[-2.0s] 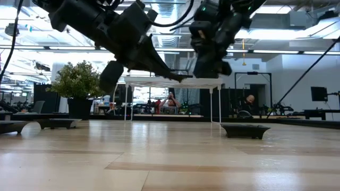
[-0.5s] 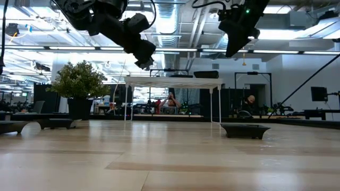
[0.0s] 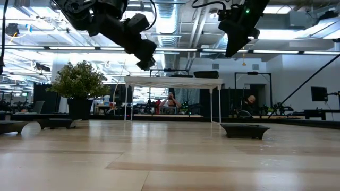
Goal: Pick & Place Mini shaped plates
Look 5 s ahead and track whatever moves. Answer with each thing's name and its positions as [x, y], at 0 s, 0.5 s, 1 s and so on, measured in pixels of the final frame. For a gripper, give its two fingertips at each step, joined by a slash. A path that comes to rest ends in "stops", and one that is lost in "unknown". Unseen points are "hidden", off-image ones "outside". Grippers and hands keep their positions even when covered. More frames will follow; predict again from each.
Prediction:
black rectangular mini plate: [146, 64] [143, 65] [141, 67] [141, 67] [142, 69] [143, 69] [144, 73] stops
robot's left gripper: [151, 63]/[151, 64] [143, 66]/[143, 66] [146, 66]/[146, 66] [145, 66]/[146, 66] [147, 68]/[147, 68] [148, 68]/[148, 68] [146, 68]/[149, 69] [148, 68]/[153, 69] [135, 51]/[139, 54] [128, 57]/[130, 60] [128, 60]/[129, 60]

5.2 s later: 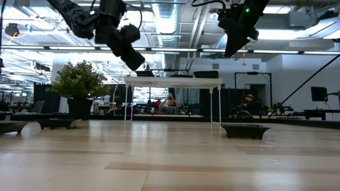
robot's left gripper: [130, 65]/[130, 65] [134, 66]/[134, 66] [131, 65]/[131, 66] [135, 70]/[135, 70] [136, 64]/[136, 64] [143, 64]/[144, 65] [142, 68]/[144, 70] [142, 63]/[144, 64] [147, 61]/[149, 63] [146, 64]/[148, 66] [145, 64]/[147, 66]

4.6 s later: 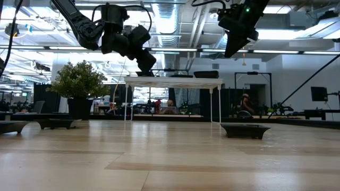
robot's left gripper: [148, 64]/[149, 66] [145, 63]/[146, 65] [144, 57]/[146, 59] [130, 46]/[132, 46] [110, 29]/[109, 28] [128, 64]/[127, 62] [131, 63]/[127, 59] [130, 60]/[126, 55] [130, 61]/[126, 56] [129, 43]/[124, 38] [117, 9]/[113, 3]
robot's right gripper: [225, 56]/[227, 56] [225, 56]/[227, 56] [225, 56]/[227, 56] [212, 52]/[213, 53] [213, 45]/[213, 48] [223, 60]/[223, 63] [216, 93]/[215, 94] [226, 105]/[225, 106] [211, 115]/[211, 115] [208, 65]/[208, 67] [234, 83]/[234, 85]

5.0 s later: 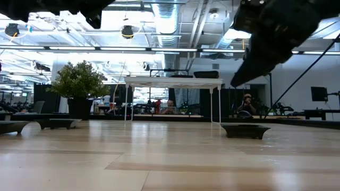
black rectangular mini plate: [245, 131] [245, 131] [245, 131] [245, 131] [245, 131] [244, 131] [244, 131] [240, 130] [209, 115] [160, 77] [149, 61]
robot's left gripper: [117, 9]/[113, 3] [114, 39]/[110, 34] [115, 50]/[112, 44] [116, 52]/[112, 47] [116, 51]/[112, 46] [116, 51]/[112, 46] [116, 51]/[112, 46] [116, 51]/[112, 45] [116, 51]/[112, 45] [117, 51]/[114, 47] [115, 51]/[111, 45]
robot's right gripper: [234, 83]/[234, 85] [244, 93]/[243, 95] [246, 120]/[245, 120] [238, 120]/[236, 123] [239, 134]/[235, 139] [242, 134]/[239, 137] [248, 132]/[245, 134] [243, 128]/[243, 128] [216, 106]/[216, 106] [170, 71]/[170, 71] [160, 57]/[160, 57]

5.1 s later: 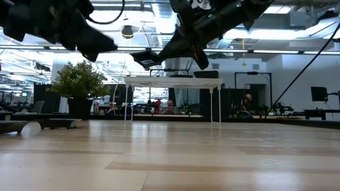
black rectangular mini plate: [147, 58] [147, 57] [148, 61] [150, 64] [150, 64] [150, 63] [149, 63] [146, 64] [136, 53] [138, 44] [145, 52]
robot's left gripper: [117, 57]/[113, 53] [124, 69]/[121, 74] [123, 52]/[120, 61] [145, 65]/[142, 76] [148, 65]/[146, 73] [148, 71]/[148, 72] [147, 72]/[147, 73] [146, 75]/[145, 75] [137, 66]/[137, 66] [137, 38]/[137, 38] [149, 58]/[149, 58]
robot's right gripper: [160, 56]/[160, 56] [159, 55]/[159, 55] [161, 60]/[161, 60] [163, 63]/[163, 63] [163, 63]/[163, 63] [161, 61]/[161, 61] [161, 60]/[162, 62] [167, 56]/[171, 65] [195, 60]/[200, 64] [213, 66]/[216, 68] [228, 77]/[228, 79]

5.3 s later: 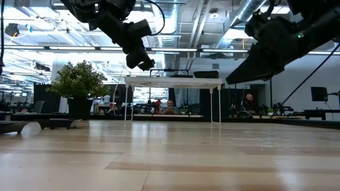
black rectangular mini plate: [147, 65] [147, 68] [144, 72] stops
robot's left gripper: [149, 69]/[149, 69] [149, 73]/[150, 73] [147, 77]/[147, 77] [147, 76]/[148, 77] [147, 74]/[148, 78] [148, 73]/[150, 78] [142, 62]/[145, 67] [142, 54]/[145, 58] [146, 63]/[149, 67] stops

